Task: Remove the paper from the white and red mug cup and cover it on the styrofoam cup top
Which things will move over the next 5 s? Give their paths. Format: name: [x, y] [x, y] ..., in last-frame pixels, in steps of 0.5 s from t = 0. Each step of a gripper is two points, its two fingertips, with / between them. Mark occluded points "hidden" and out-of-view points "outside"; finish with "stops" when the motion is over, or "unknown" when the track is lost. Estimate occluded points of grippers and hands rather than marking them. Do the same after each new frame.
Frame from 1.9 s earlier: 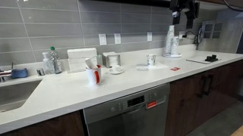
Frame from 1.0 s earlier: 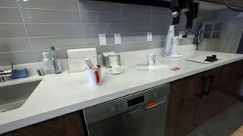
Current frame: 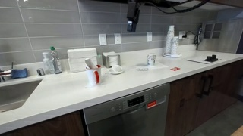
white paper napkin: [92, 68] [92, 68] [92, 68] [92, 68] [92, 68] [92, 68] [92, 66] [92, 63] [91, 59] [103, 53] [119, 46]
gripper: [134, 32]/[131, 32] [117, 41]/[115, 44] [115, 42]/[114, 45] [110, 42]/[109, 46] [103, 50]/[101, 55] [97, 54]/[95, 60] [91, 59]/[91, 63] [88, 62]/[88, 63] [90, 56]/[90, 56] [93, 41]/[92, 41] [115, 37]/[115, 37]

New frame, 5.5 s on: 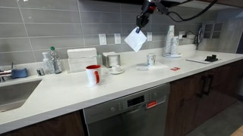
white paper napkin: [136, 39] [141, 39] [144, 37] [153, 34] [158, 34] [159, 35] [158, 37] [157, 43] [157, 46] [156, 48] [154, 49]
gripper: [138, 33]/[138, 33] [143, 33]/[143, 33] [145, 30]/[145, 30] [154, 28]/[154, 28] [161, 27]/[161, 27] [160, 28]/[160, 28] [159, 31]/[159, 31] [157, 37]/[157, 37] [157, 39]/[157, 39] [156, 41]/[156, 41] [153, 43]/[153, 43]

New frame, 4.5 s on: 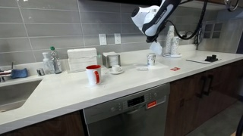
white paper napkin: [156, 48] [154, 50] [153, 51] [152, 54] [151, 55] [150, 56] stops
gripper: [156, 41]/[156, 42] [153, 43]/[153, 43] [151, 45]/[151, 45] [149, 47]/[149, 47] [147, 49]/[147, 49] [146, 52]/[146, 52] [149, 51]/[149, 51] [148, 51]/[148, 51] [148, 49]/[146, 52] [143, 45]/[137, 50] [145, 41]/[137, 43]

